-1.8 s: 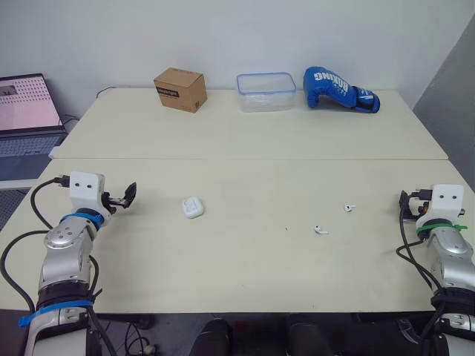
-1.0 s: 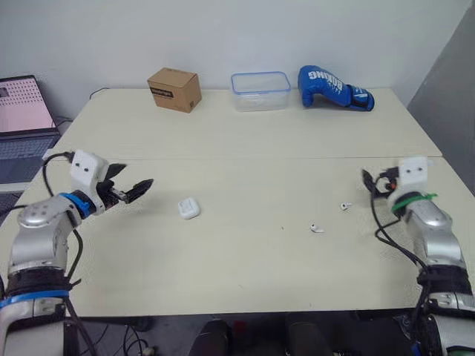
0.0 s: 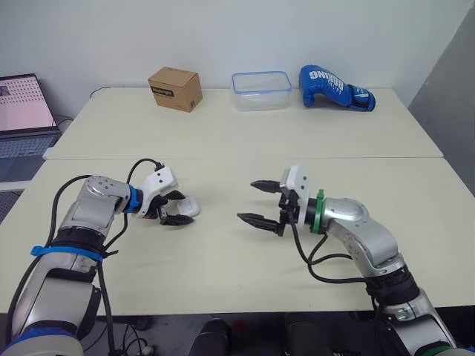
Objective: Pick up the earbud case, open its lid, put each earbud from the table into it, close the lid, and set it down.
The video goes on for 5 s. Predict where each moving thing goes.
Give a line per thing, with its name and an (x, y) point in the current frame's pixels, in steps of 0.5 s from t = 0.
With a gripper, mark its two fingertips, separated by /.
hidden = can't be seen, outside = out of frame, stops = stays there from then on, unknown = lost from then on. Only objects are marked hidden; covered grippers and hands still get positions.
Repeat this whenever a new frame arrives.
white earbud case: (189, 207) (215, 165) (235, 154) (242, 160) (249, 167) (256, 174) (256, 178) (244, 179) (244, 177) (240, 179) (243, 165)
left gripper: (194, 220)/(186, 197) (221, 177)/(212, 154) (236, 169)/(237, 139) (238, 172)/(238, 145) (239, 175)/(240, 152) (241, 178)/(241, 158) (242, 181)/(243, 165) (243, 186)/(246, 172) (243, 185)/(242, 172) (241, 188)/(237, 175) (245, 175)/(238, 165)
right gripper: (237, 215)/(250, 184) (246, 184)/(263, 169) (227, 170)/(245, 165) (235, 174)/(251, 167) (243, 179)/(256, 170) (251, 183)/(262, 173) (251, 186)/(262, 174) (241, 186)/(252, 174) (243, 196)/(255, 170) (240, 187)/(261, 162) (267, 200)/(285, 176)

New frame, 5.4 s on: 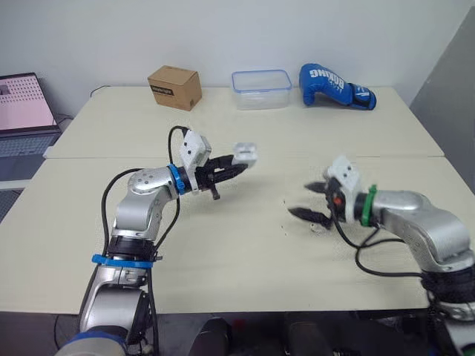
white earbud case: (245, 154) (244, 150) (243, 154) (242, 158) (240, 162) (239, 164) (243, 164) (254, 154) stops
white earbud: (317, 228) (316, 228) hidden hidden hidden (431, 254) (380, 223) (271, 134) (258, 144) (255, 145) (254, 147)
left gripper: (248, 165)/(239, 156) (251, 160)/(240, 154) (250, 164)/(239, 158) (249, 168)/(237, 162) (247, 171)/(236, 166) (245, 173)/(234, 168) (250, 174)/(239, 168) (261, 164)/(249, 158) (264, 158)/(253, 153) (266, 161)/(254, 154) (264, 163)/(252, 156)
right gripper: (288, 210)/(304, 186) (304, 238)/(311, 215) (352, 245)/(358, 228) (399, 253)/(405, 240) (429, 258)/(432, 249) (430, 259)/(430, 251) (376, 227)/(380, 220) (264, 136)/(272, 131) (254, 145)/(262, 139) (250, 148)/(260, 142) (246, 150)/(262, 139)

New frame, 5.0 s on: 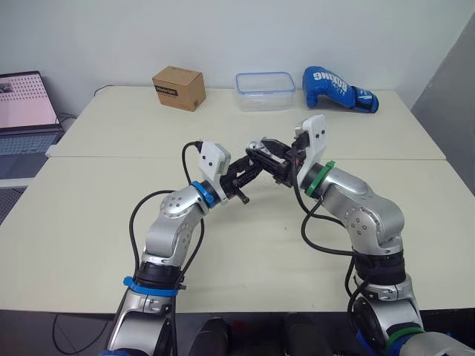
white earbud case: (258, 152) (260, 152) (262, 152) (262, 151) (263, 151) (263, 151) (262, 151) (262, 152) (263, 152) (260, 155) (246, 162)
white earbud: (254, 147) (256, 147) (257, 148) (259, 148) (260, 148) (260, 148) (259, 149) (258, 149) (258, 149) (271, 154) (327, 185)
left gripper: (264, 163)/(252, 156) (267, 164)/(255, 157) (268, 164)/(256, 157) (270, 162)/(257, 155) (270, 161)/(258, 155) (269, 162)/(257, 155) (267, 163)/(256, 155) (267, 164)/(256, 156) (268, 164)/(256, 157) (265, 166)/(254, 159) (252, 171)/(241, 165)
right gripper: (246, 150)/(262, 139) (249, 149)/(266, 140) (251, 150)/(267, 141) (257, 144)/(271, 138) (258, 146)/(273, 140) (256, 151)/(272, 142) (253, 152)/(267, 143) (253, 152)/(263, 145) (253, 152)/(261, 146) (267, 157)/(273, 152) (321, 187)/(327, 182)

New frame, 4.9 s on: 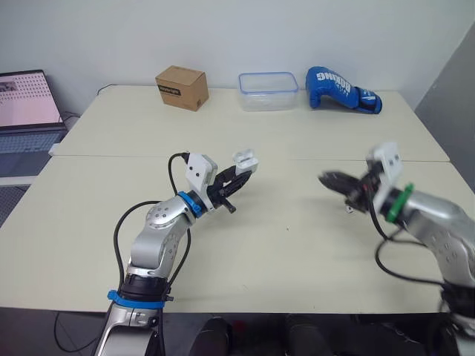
white earbud case: (246, 162) (249, 162) (249, 162) (249, 162) (249, 162) (249, 164) (250, 166) (250, 168) (255, 160) (260, 151) (263, 146)
white earbud: (324, 176) (339, 222) (339, 237) (344, 231) (348, 229) (349, 229) (349, 229) (349, 228) (317, 185) (286, 142) (266, 119)
left gripper: (252, 171)/(240, 165) (255, 172)/(243, 166) (255, 171)/(243, 165) (255, 171)/(243, 165) (255, 172)/(243, 166) (255, 174)/(243, 168) (256, 176)/(244, 170) (257, 178)/(245, 172) (262, 169)/(249, 164) (267, 161)/(254, 156) (270, 155)/(257, 150)
right gripper: (318, 178)/(325, 173) (332, 225)/(337, 220) (329, 237)/(339, 224) (337, 233)/(348, 221) (348, 228)/(359, 216) (350, 228)/(359, 216) (348, 231)/(354, 220) (346, 233)/(348, 224) (313, 188)/(318, 181) (280, 144)/(287, 139) (259, 120)/(268, 116)

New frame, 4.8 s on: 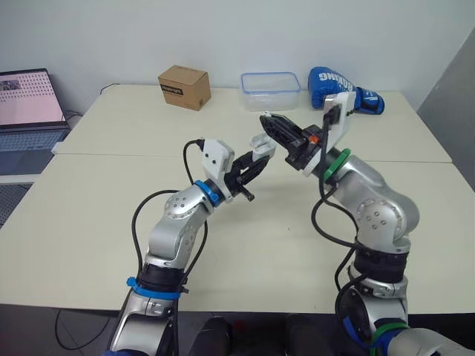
white earbud case: (263, 146) (263, 145) (263, 144) (263, 143) (261, 146) (254, 154) (249, 153) (246, 155) (248, 157) (250, 162) (253, 164)
white earbud: (267, 116) (265, 123) (262, 130) (260, 136) (258, 144) (251, 155) (247, 154) (244, 157) (245, 158) (248, 163) (250, 166)
white earbud: hidden hidden hidden hidden hidden (348, 207) (342, 204) (343, 205) (343, 205) (381, 220) (405, 236)
left gripper: (269, 156)/(257, 151) (270, 155)/(257, 149) (270, 154)/(258, 147) (270, 153)/(258, 146) (267, 157)/(255, 150) (261, 164)/(249, 158) (256, 163)/(244, 156) (253, 165)/(241, 159) (255, 167)/(243, 161) (257, 172)/(245, 166) (259, 174)/(248, 168)
right gripper: (260, 117)/(269, 113) (258, 124)/(267, 121) (256, 131)/(266, 128) (255, 137)/(264, 133) (254, 133)/(272, 129) (292, 137)/(303, 130) (339, 211)/(335, 188) (344, 214)/(335, 192) (345, 211)/(339, 197) (381, 225)/(382, 217) (404, 241)/(407, 231)

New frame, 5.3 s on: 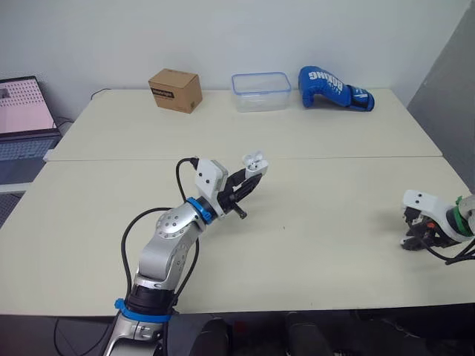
white earbud case: (255, 164) (253, 167) (262, 164) (271, 157) (276, 151) (276, 151) (275, 149) (273, 156) (275, 172) (278, 188) (279, 198)
white earbud: (253, 165) (251, 168) (259, 165) (268, 158) (273, 152) (273, 152) (272, 151) (269, 158) hidden hidden hidden
white earbud: (404, 241) (404, 241) (335, 175) (283, 131) (283, 142) (284, 146) (281, 149) (278, 156) hidden hidden hidden
left gripper: (262, 174)/(250, 168) (260, 177)/(248, 171) (268, 174)/(256, 168) (278, 167)/(265, 161) (283, 162)/(269, 155) (284, 162)/(269, 155) (284, 160)/(269, 154) (279, 168)/(266, 159) (280, 182)/(268, 174) (282, 197)/(270, 189) (283, 205)/(272, 197)
right gripper: (401, 245)/(406, 234) (399, 245)/(403, 235) (329, 176)/(334, 168) (276, 129)/(283, 123) (277, 141)/(285, 134) (280, 146)/(290, 137) (278, 149)/(295, 136) (295, 166)/(310, 154) (298, 176)/(310, 165) (300, 187)/(309, 176) (301, 193)/(309, 182)

